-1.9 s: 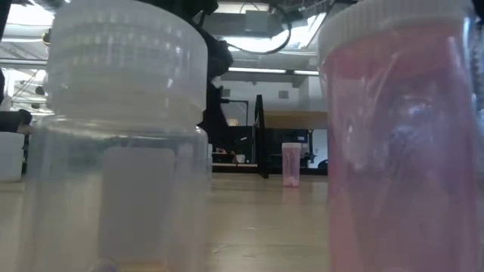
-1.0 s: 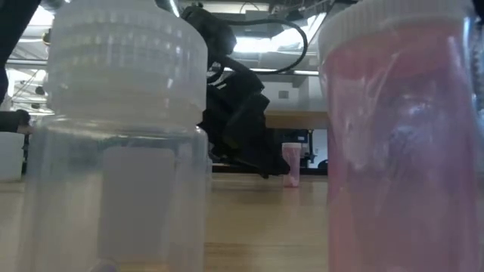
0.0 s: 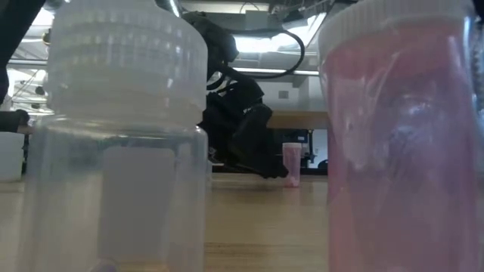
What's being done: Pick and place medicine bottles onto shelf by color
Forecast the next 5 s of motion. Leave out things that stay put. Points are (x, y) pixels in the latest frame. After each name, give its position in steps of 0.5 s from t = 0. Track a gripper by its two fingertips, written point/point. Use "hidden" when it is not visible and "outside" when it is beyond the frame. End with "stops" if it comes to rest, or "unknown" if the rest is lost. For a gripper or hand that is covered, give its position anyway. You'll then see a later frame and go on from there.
small pink medicine bottle with white cap: (291, 165) (291, 165) (292, 165) (294, 165) (296, 165) (297, 165) (300, 165) stops
left gripper: (287, 174)/(276, 169) (289, 171)/(278, 167) (290, 167)/(280, 164) (295, 170)/(285, 166) (299, 171)/(288, 167) (300, 170)/(290, 167) (302, 170)/(292, 167) (306, 169)/(295, 166) (314, 174)/(302, 170) (311, 180)/(302, 176) (309, 181)/(304, 178)

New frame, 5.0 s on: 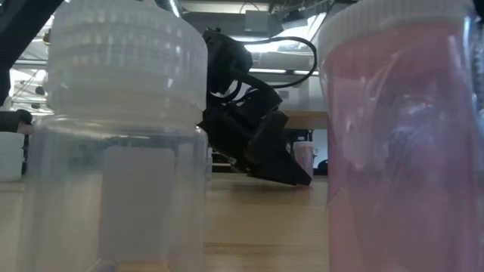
small pink medicine bottle with white cap: (303, 164) (304, 164) (305, 152) (300, 125) stops
left gripper: (309, 181)/(304, 178) (309, 181)/(304, 178) (310, 166)/(305, 165) (303, 137)/(299, 137) stops
right gripper: outside outside outside outside outside (330, 71)/(320, 78) (323, 77)/(313, 82) (316, 86)/(308, 89) (308, 95)/(302, 97) (304, 99)/(299, 100) (302, 99)/(297, 100)

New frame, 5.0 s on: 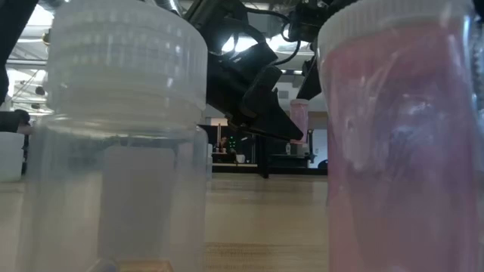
left gripper: (302, 136)/(297, 136) (302, 136)/(297, 136) (302, 136)/(297, 136) (302, 136)/(297, 136) (302, 135)/(295, 136) (295, 123)/(284, 126) (276, 95)/(267, 100) (263, 65)/(255, 72) (261, 54)/(254, 61) (260, 52)/(253, 59) (258, 46)/(249, 51)
right gripper: (302, 99)/(297, 100) (301, 107)/(298, 107) (298, 107)/(297, 107) (298, 107)/(297, 107) (298, 107)/(297, 107) (299, 104)/(298, 104) (311, 90)/(309, 90) (333, 73)/(330, 73) outside outside outside

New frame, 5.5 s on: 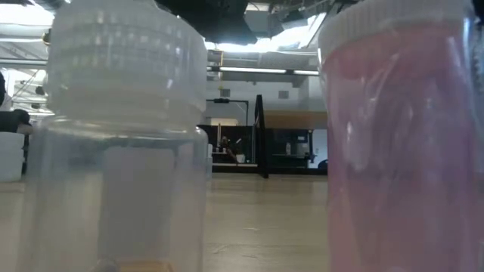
left gripper: (255, 40)/(246, 43) (255, 40)/(246, 43) (255, 40)/(246, 43) (255, 40)/(246, 43) (254, 41)/(245, 44) (253, 44)/(244, 48) (240, 60)/(231, 64) (232, 68)/(223, 72) (232, 67)/(223, 71) (233, 66)/(224, 70) (237, 62)/(227, 67)

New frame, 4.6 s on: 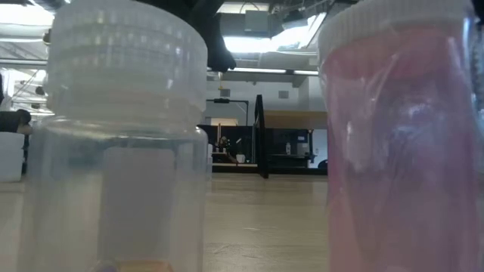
left gripper: (234, 66)/(225, 70) (237, 61)/(228, 66) (237, 61)/(228, 66) (237, 61)/(228, 66) (240, 61)/(231, 66) (244, 49)/(240, 61) (245, 42)/(246, 57) stops

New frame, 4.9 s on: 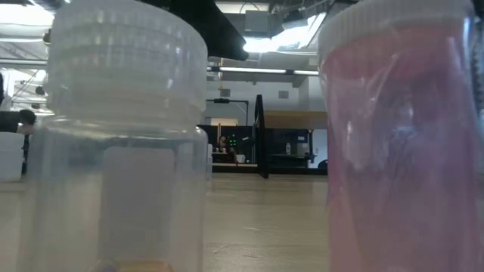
left gripper: (244, 42)/(247, 57) (244, 42)/(247, 57) (244, 42)/(247, 57) (244, 42)/(247, 57) (244, 42)/(247, 57) (244, 42)/(247, 57) (260, 36)/(256, 48) outside outside outside (268, 2)/(259, 9)

